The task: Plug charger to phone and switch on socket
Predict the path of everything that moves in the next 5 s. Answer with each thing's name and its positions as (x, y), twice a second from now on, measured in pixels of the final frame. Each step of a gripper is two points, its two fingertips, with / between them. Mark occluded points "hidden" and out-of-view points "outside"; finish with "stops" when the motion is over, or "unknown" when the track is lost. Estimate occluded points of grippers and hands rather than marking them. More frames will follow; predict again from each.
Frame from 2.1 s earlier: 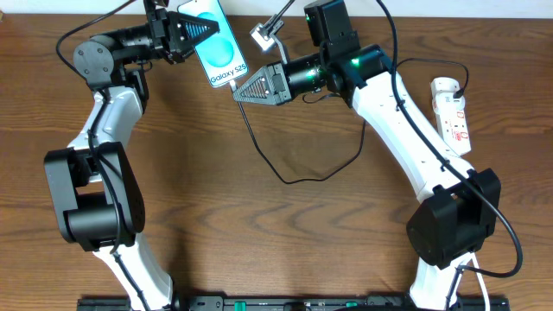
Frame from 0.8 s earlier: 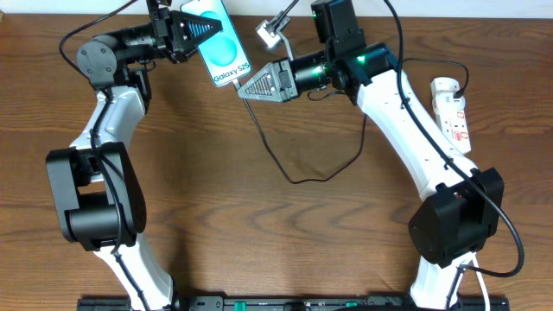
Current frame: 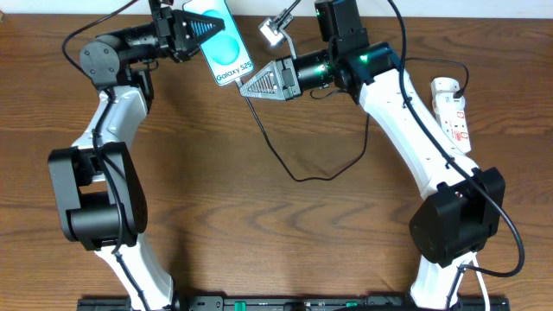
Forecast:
blue-screen Galaxy phone: (218, 36) (218, 37) (218, 37) (223, 42) (224, 47) (222, 52) (225, 67) (228, 81) (231, 98) (234, 115) (235, 130)
black charging cable: (363, 153) (363, 153) (363, 153) (362, 153) (362, 154) (360, 156) (358, 160) (357, 163) (369, 166) (380, 169) (391, 171)
robot's left gripper: (223, 24)/(223, 24) (223, 23)/(223, 23) (223, 23)/(223, 22) (228, 28)/(228, 28) (229, 34)/(229, 33) (226, 33)/(226, 33) (228, 43)/(228, 43) (233, 71)/(232, 71) (238, 106)/(238, 106) (240, 117)/(240, 117) (236, 120)/(236, 119)
robot's right gripper: (243, 90)/(243, 90) (243, 88)/(243, 88) (243, 88)/(243, 88) (243, 86)/(244, 86) (240, 85)/(248, 84) (238, 84)/(253, 82) (278, 83)/(304, 88) (313, 78)/(351, 82) (337, 69)/(382, 68) (357, 80)/(406, 77) (357, 82)/(407, 80)

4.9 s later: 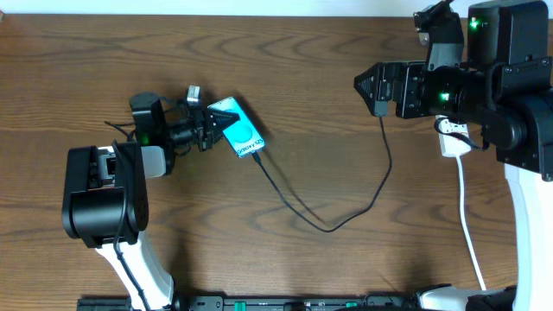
blue-screen Galaxy phone: (236, 127) (231, 139) (228, 140) (228, 141) (227, 143) (228, 147) (229, 152) stops
black charging cable: (389, 171) (397, 171) (399, 171) (399, 171) (399, 171) (401, 171) stops
robot's left gripper: (237, 117)/(237, 116) (231, 133)/(231, 132) (229, 136)/(229, 135) (227, 137)/(229, 131) (226, 140)/(231, 128) (226, 146)/(234, 125) (228, 153)/(235, 129) (226, 157)/(235, 130) (224, 161)/(234, 133) (222, 168)/(233, 140) (215, 174)/(229, 146)

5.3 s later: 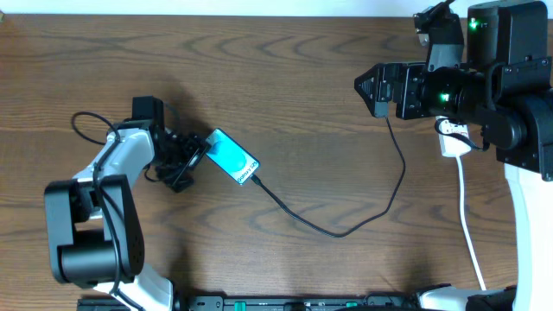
robot's left gripper: (193, 181)/(212, 154) (155, 162)/(181, 131) (143, 149)/(172, 118) (141, 149)/(170, 119) (144, 151)/(173, 120) stops
robot's right gripper: (358, 83)/(407, 81) (364, 93)/(415, 91) (392, 96)/(448, 104) (476, 88)/(521, 122) (483, 92)/(520, 123) (462, 76)/(490, 103) (453, 66)/(475, 92) (445, 77)/(465, 102) (446, 85)/(469, 108) (444, 90)/(467, 112) (441, 87)/(462, 110)

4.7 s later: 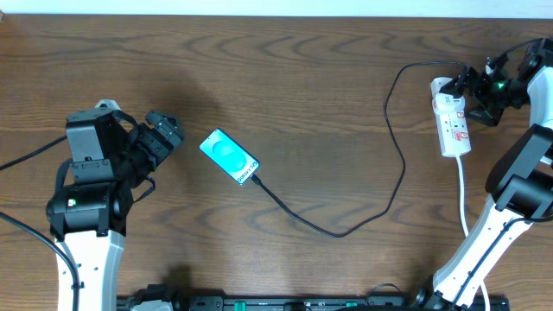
robot's right gripper: (443, 90)/(466, 112) (441, 87)/(462, 110) (439, 87)/(460, 110) (438, 88)/(460, 110) (438, 89)/(460, 111) (437, 90)/(460, 112) (437, 91)/(459, 113) (437, 92)/(460, 114) (437, 93)/(460, 115) (446, 86)/(472, 108) (458, 81)/(488, 102)

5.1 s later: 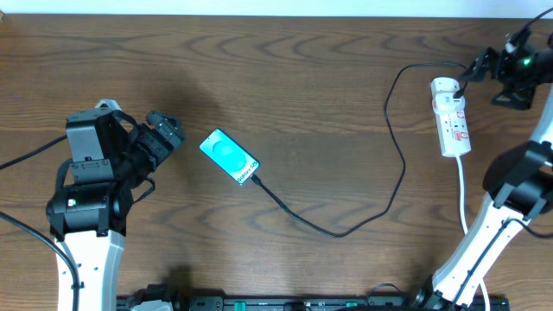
robot's left gripper: (146, 151)/(176, 121) (145, 148)/(176, 119) (144, 144)/(175, 116) (144, 144)/(176, 116) (144, 144)/(176, 116) (144, 149)/(176, 120) (137, 176)/(174, 150) (134, 158)/(176, 147) (129, 165)/(172, 160) (136, 182)/(176, 172) (135, 182)/(176, 172)
robot's right gripper: (464, 76)/(496, 98) (509, 49)/outside (448, 63)/(514, 70) (452, 63)/(518, 71) stops

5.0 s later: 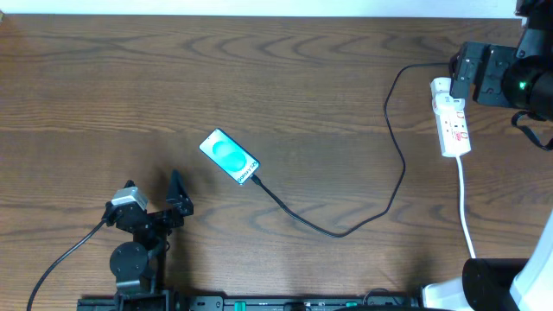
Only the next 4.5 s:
robot's right gripper: (452, 64)/(518, 72) (452, 64)/(518, 72) (459, 60)/(526, 68) (432, 44)/(490, 47) (427, 114)/(485, 108) (403, 159)/(453, 155) (391, 175)/(435, 173) (388, 180)/(432, 179) stops

